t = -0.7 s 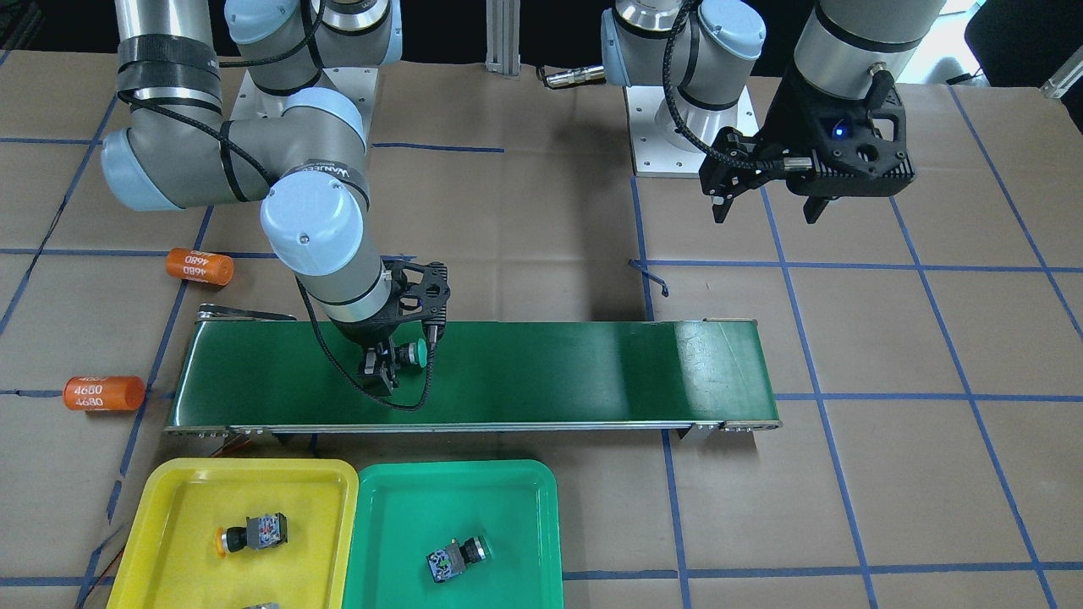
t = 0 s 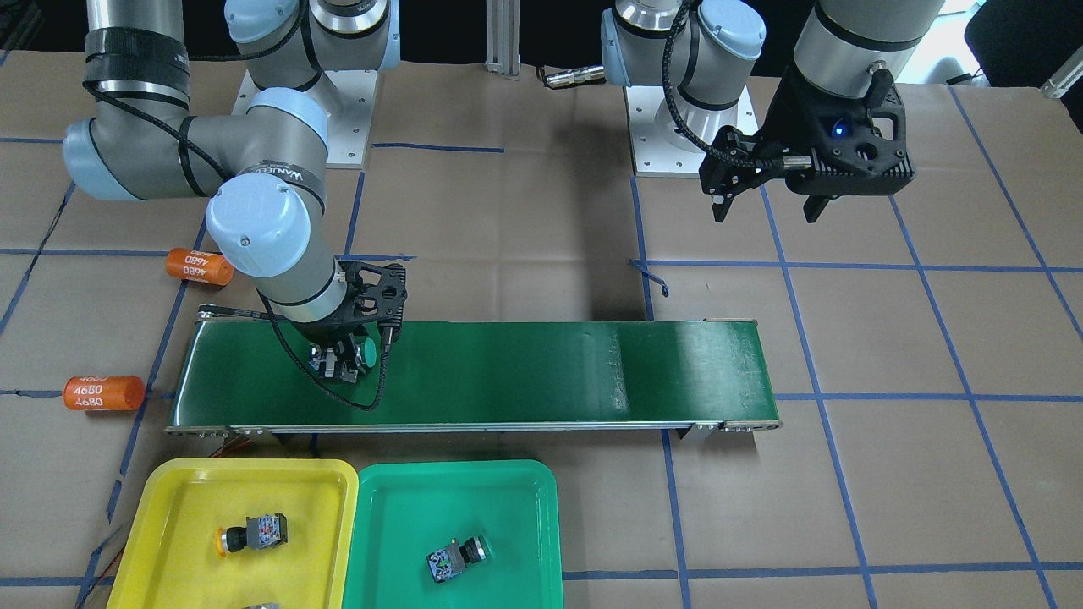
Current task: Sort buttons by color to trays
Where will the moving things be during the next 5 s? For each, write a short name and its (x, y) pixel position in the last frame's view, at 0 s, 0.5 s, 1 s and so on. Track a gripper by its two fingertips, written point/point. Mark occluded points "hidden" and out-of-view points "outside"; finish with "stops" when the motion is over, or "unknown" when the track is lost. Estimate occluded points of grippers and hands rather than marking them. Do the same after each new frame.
green push button: (345, 355) (303, 353) (274, 352) hidden hidden hidden hidden hidden hidden hidden hidden
robot's right gripper: (362, 330)/(357, 375) (329, 344)/(326, 366) (290, 353)/(285, 376) (323, 451)/(321, 477) (405, 582)/outside (453, 587)/outside (420, 483)/(403, 569) (375, 355)/(312, 419) (315, 278)/(232, 310) (307, 262)/(218, 277) (299, 193)/(212, 190)

